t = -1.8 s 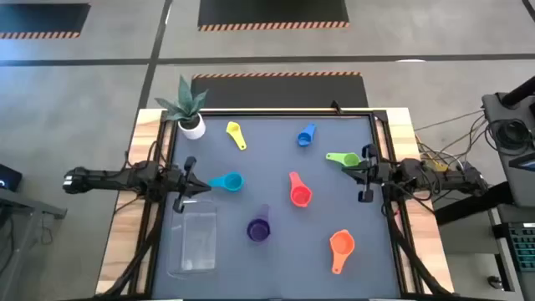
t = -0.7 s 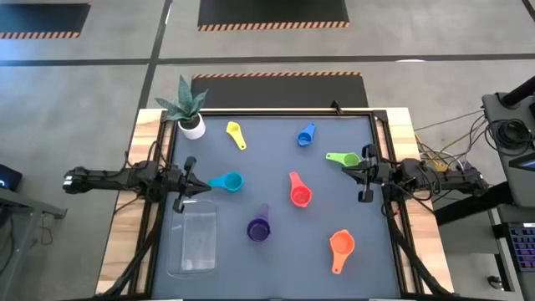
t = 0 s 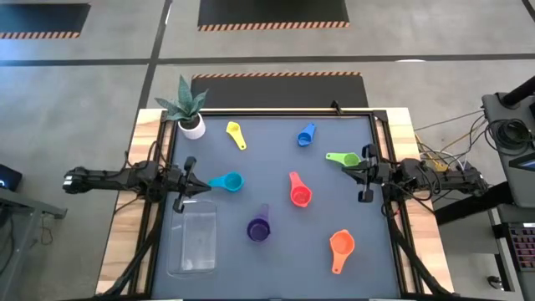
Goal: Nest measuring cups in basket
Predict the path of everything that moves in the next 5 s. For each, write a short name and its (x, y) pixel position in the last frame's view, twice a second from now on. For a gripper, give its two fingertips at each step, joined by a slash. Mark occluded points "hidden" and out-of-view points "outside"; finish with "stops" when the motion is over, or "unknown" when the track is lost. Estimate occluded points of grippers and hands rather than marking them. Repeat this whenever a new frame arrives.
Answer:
robot's left gripper: (210, 189)/(210, 189) (210, 189)/(210, 189) (210, 189)/(210, 189) (211, 187)/(211, 187) (197, 174)/(197, 174) (183, 162)/(183, 162) (185, 152)/(185, 152) (196, 152)/(196, 152) (204, 154)/(204, 154) stops
robot's right gripper: (338, 171)/(338, 171) (338, 171)/(338, 171) (338, 171)/(338, 171) (338, 171)/(338, 171) (341, 169)/(341, 169) (346, 163)/(346, 163) (345, 150)/(345, 150) (336, 148)/(336, 148) (324, 168)/(324, 168) (320, 194)/(320, 193) (328, 216)/(328, 216)

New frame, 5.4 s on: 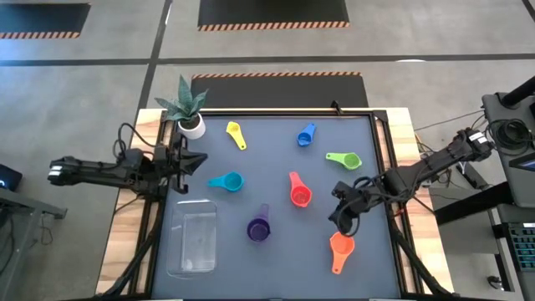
orange measuring cup: (342, 249) (342, 249) (342, 249) (342, 249) (342, 249) (342, 249) (342, 249) (342, 249) (342, 249) (344, 243) (333, 233)
robot's left gripper: (208, 156)/(208, 156) (215, 158)/(215, 158) (211, 155)/(211, 155) (204, 151)/(204, 151) (198, 147)/(198, 147) stops
robot's right gripper: (329, 220)/(329, 220) (326, 215)/(326, 215) (335, 237)/(335, 237) (338, 246)/(338, 246) (343, 254)/(343, 254) (338, 254)/(342, 252) (329, 250)/(341, 246) (328, 250)/(338, 245) (331, 248)/(334, 247) (334, 247)/(334, 247) (332, 238)/(332, 238)

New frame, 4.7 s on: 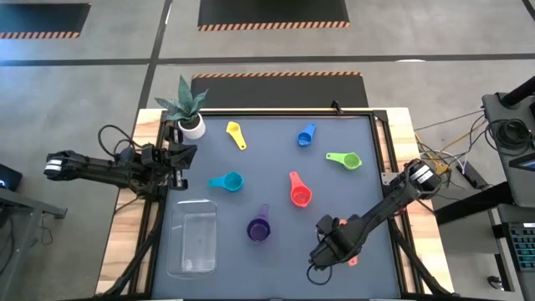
orange measuring cup: (346, 240) (324, 229) (294, 210) (270, 211) (264, 215) (261, 222) (261, 224) stops
robot's right gripper: (339, 242)/(339, 242) (327, 237)/(327, 237) (299, 206)/(299, 206) (278, 213)/(278, 213) (271, 216)/(271, 216) (266, 223)/(266, 223) (269, 225)/(269, 225) stops

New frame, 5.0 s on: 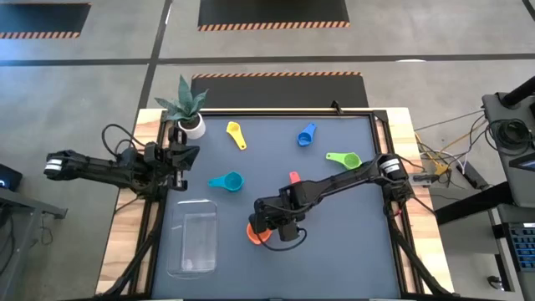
robot's left gripper: (199, 148)/(199, 148) (198, 148)/(198, 148) (200, 149)/(200, 149) (214, 153)/(214, 153) (245, 160)/(245, 160) (247, 162)/(247, 162) (245, 166)/(245, 166) stops
robot's right gripper: (268, 228)/(268, 228) (269, 227)/(266, 228) (264, 221)/(262, 221) (282, 205)/(282, 205) (299, 199)/(299, 199) (306, 195)/(306, 195) (307, 189)/(307, 188) (304, 185)/(309, 178) (302, 189)/(307, 183) (303, 189)/(305, 186) (301, 187)/(301, 186)

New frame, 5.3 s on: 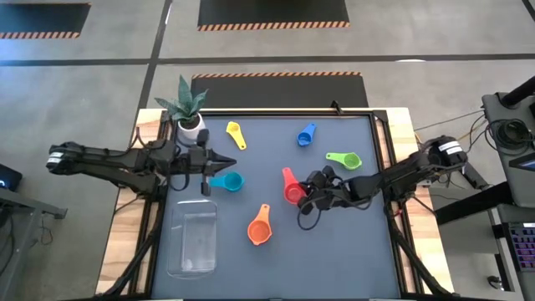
red measuring cup: (293, 188) (291, 185) (283, 191) (269, 199) (274, 201) (280, 202) (282, 203) (281, 203) (278, 202) (273, 203) (266, 212)
robot's right gripper: (298, 184)/(298, 184) (296, 182)/(296, 182) (288, 188)/(288, 188) (274, 195)/(274, 195) (266, 203)/(266, 203) (289, 200)/(293, 198) (283, 206)/(291, 200) (286, 203)/(287, 203) (287, 198)/(287, 198) (274, 202)/(274, 202) (265, 209)/(265, 209)

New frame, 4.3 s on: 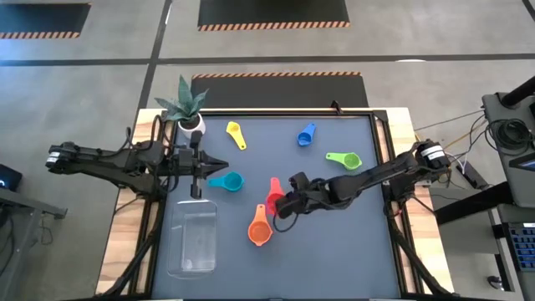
red measuring cup: (276, 199) (269, 208) (261, 218) (259, 222) (255, 222) (253, 223) (252, 225) (256, 225) stops
robot's right gripper: (280, 198)/(280, 198) (266, 208)/(266, 208) (264, 217)/(264, 217) (267, 220)/(267, 220) (262, 220)/(262, 220) (256, 221)/(256, 221) (261, 222)/(261, 222) (264, 222)/(264, 222) (265, 224)/(265, 224) (263, 225)/(267, 221) (274, 226)/(275, 224)

